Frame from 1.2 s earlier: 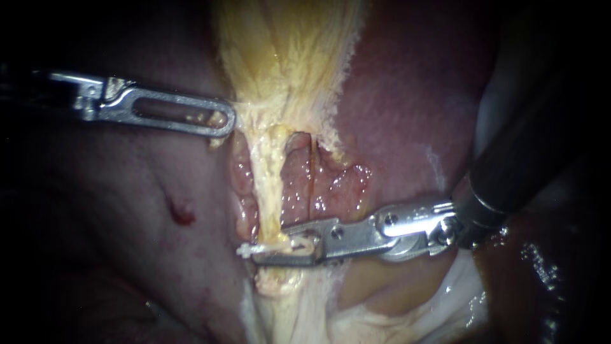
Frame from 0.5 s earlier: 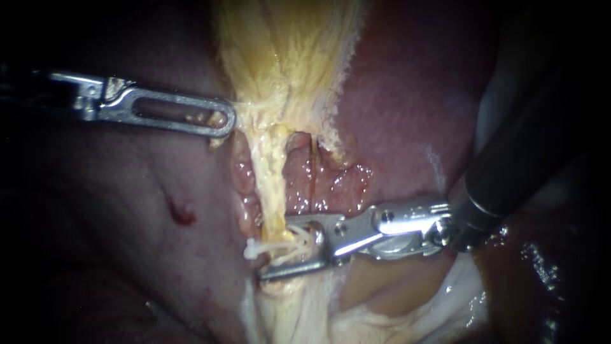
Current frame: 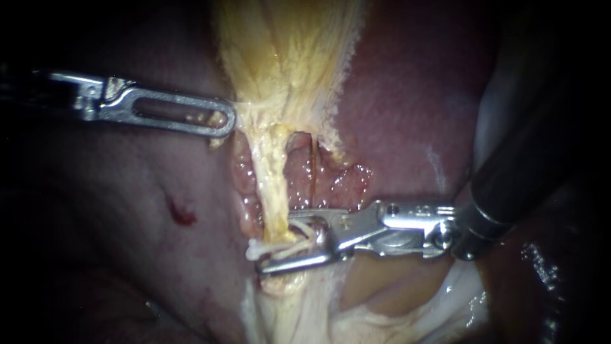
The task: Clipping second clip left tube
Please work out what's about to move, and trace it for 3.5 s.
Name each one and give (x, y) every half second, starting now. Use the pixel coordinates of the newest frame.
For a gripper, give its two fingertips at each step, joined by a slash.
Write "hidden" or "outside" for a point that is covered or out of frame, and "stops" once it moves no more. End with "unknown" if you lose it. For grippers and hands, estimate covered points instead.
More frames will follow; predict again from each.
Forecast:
white surgical clip: (281, 245) (276, 249) (270, 254) (268, 261) (265, 278) (266, 278) (266, 276) (268, 272)
pale yellow duct: (274, 196) (271, 198) (266, 201) (264, 205) (262, 216) (263, 216) (265, 215) (268, 213)
right gripper: (261, 271)/(264, 220) (253, 277)/(248, 225) (242, 281)/(230, 230) (241, 293)/(226, 240) (239, 317)/(223, 261) (237, 308)/(224, 266) (230, 287)/(225, 275) (231, 283)/(226, 270)

